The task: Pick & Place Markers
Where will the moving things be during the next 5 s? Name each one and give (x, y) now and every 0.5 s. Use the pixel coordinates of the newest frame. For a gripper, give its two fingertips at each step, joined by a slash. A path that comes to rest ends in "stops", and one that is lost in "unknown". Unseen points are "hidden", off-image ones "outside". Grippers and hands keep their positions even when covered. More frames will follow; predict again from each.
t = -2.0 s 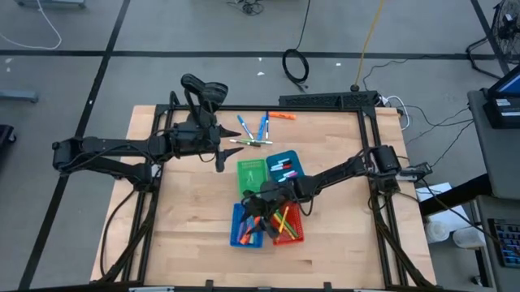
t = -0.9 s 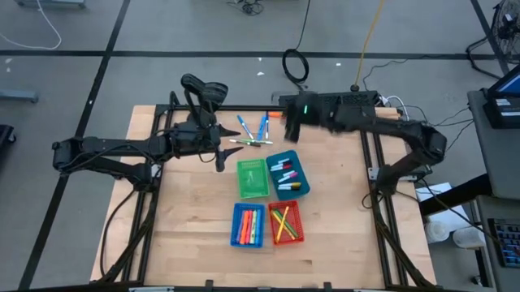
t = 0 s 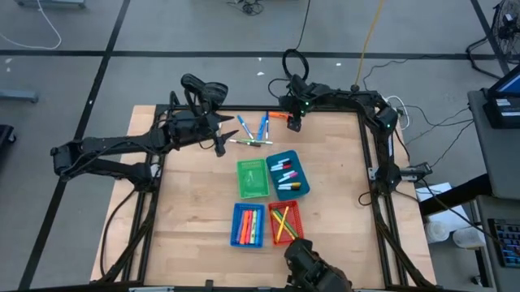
orange highlighter: (282, 115) (282, 113) (283, 111) (279, 131) (275, 150) (273, 154) (264, 155) (249, 185) (242, 216) (241, 224) (239, 224)
robot's left gripper: (234, 118)/(238, 130) (235, 119)/(239, 132) (234, 120)/(238, 132) (239, 131)/(240, 143) (262, 146)/(260, 160) (286, 152)/(283, 167) (283, 159)/(282, 162) (256, 189)/(255, 192) (252, 226)/(251, 228) (253, 222)/(252, 229) (251, 208)/(248, 217)
robot's right gripper: (286, 122)/(288, 114) (288, 124)/(289, 120) (288, 116)/(288, 114) (274, 123)/(274, 120) (274, 153)/(274, 150) (274, 156)/(274, 153) (274, 158)/(274, 155) stops

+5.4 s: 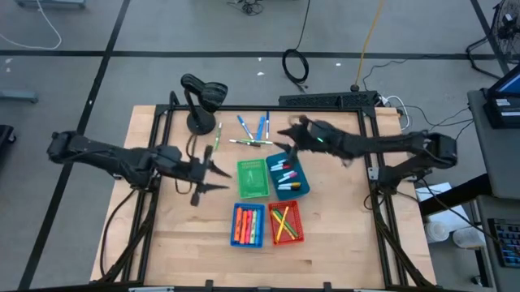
blue highlighter: (261, 128) (261, 128) (261, 128) (261, 128) (261, 128) (261, 127) (260, 127) (259, 127) (256, 133) (249, 191) (249, 220)
dark blue and white pen: (267, 125) hidden (267, 125) (267, 125) (267, 125) (268, 125) (272, 125) (278, 126) (285, 127) (293, 129) (303, 132)
robot's left gripper: (232, 177)/(230, 187) (230, 141)/(230, 150) (234, 135)/(237, 141) (252, 120)/(257, 125) (258, 128)/(263, 132) (255, 131)/(258, 133) (249, 134)/(253, 138) (250, 134)/(252, 136) (254, 128)/(255, 131) (245, 192)/(245, 195) (241, 222)/(243, 226)
robot's right gripper: (273, 143)/(277, 134) (252, 127)/(255, 118) (259, 120)/(261, 111) (299, 119)/(303, 109) (315, 131)/(318, 121) stops

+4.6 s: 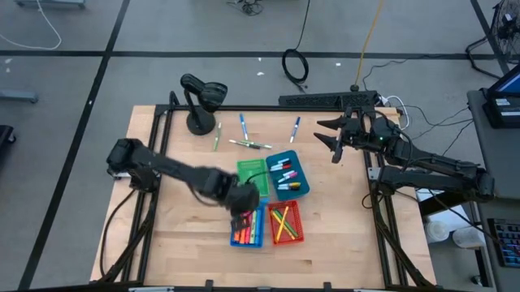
blue highlighter: (248, 205) (249, 224) (251, 228) stops
dark blue and white pen: (295, 130) (305, 133) (315, 138) hidden hidden (344, 161) (343, 161) (341, 161) (325, 152) (298, 147) (279, 159)
robot's left gripper: (244, 204)/(244, 207) (243, 224)/(244, 228) (241, 224)/(243, 233) (249, 183)/(249, 195) (241, 174)/(238, 184) (242, 167)/(240, 177) (240, 170)/(238, 180) (240, 170)/(238, 180) (240, 170)/(238, 180) (240, 156)/(240, 166) (268, 158)/(269, 169)
robot's right gripper: (314, 133)/(317, 123) (314, 132)/(317, 122) (314, 133)/(317, 123) (310, 138)/(314, 129) (319, 155)/(322, 147) (336, 158)/(344, 155) (345, 169)/(354, 168) (341, 165)/(347, 164) (338, 162)/(339, 161) (292, 137)/(293, 136) (280, 164)/(280, 164)

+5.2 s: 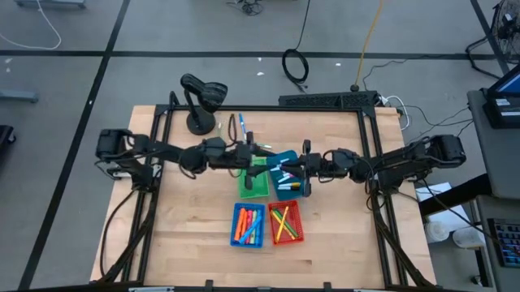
dark blue and white pen: (276, 168) (263, 172) (251, 175) (243, 174) (248, 177) (254, 181) stops
green and white pen: (218, 136) (218, 136) (218, 136) (218, 136) (218, 136) (218, 136) (218, 136) (218, 136) hidden (221, 135) (232, 146)
robot's left gripper: (276, 156)/(276, 167) (287, 167)/(286, 171) (259, 182)/(258, 184) (249, 171)/(249, 173) (249, 165)/(250, 172) (252, 155)/(253, 163) (217, 134)/(222, 139) (212, 135)/(217, 138) (213, 142)/(219, 145) (214, 145)/(215, 146) (225, 150)/(226, 151)

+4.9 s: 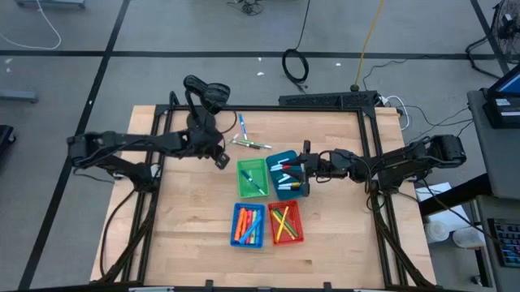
green and white pen: (229, 143) (245, 161) (259, 175) (255, 177) (251, 180) stops
green and white pen: (256, 144) (256, 144) (256, 144) (256, 144) (256, 144) (256, 144) (256, 144) (256, 144) (256, 144) (251, 124) (252, 124)
robot's left gripper: (223, 148)/(224, 149) (238, 167)/(238, 168) (254, 181)/(255, 183) (250, 180)/(251, 182) (249, 176)/(252, 183) (238, 138)/(242, 148) (236, 134)/(238, 143) (239, 138)/(240, 146) (234, 145)/(235, 149) (231, 151)/(231, 152) (230, 149)/(230, 149)

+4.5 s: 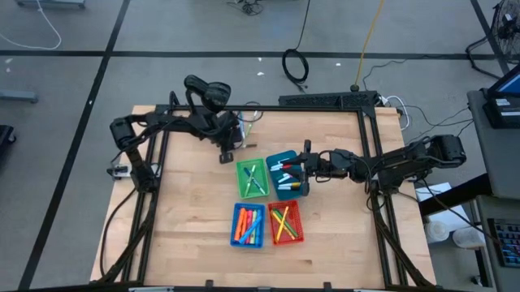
green and white pen: (251, 124) (252, 124) (253, 124) (253, 124) (253, 123) (255, 123) (257, 123) (259, 125) (264, 127) (270, 130) (276, 133)
black-capped green and white pen: (241, 146) (240, 144) (239, 142) (238, 140) (236, 150) (238, 164) stops
black desk lamp: (206, 104) (208, 101) (211, 98) (214, 96) (208, 102) (207, 103) (207, 103) (210, 98) (213, 94) (209, 99) (209, 101)
robot's left gripper: (231, 151)/(231, 152) (230, 149)/(230, 149) (233, 129)/(236, 136) (231, 140)/(232, 146) (228, 155)/(228, 156) (226, 156)/(226, 156) (229, 156)/(230, 162) (228, 125)/(235, 131) (229, 128)/(236, 133) (230, 137)/(232, 138) (232, 143)/(232, 144)

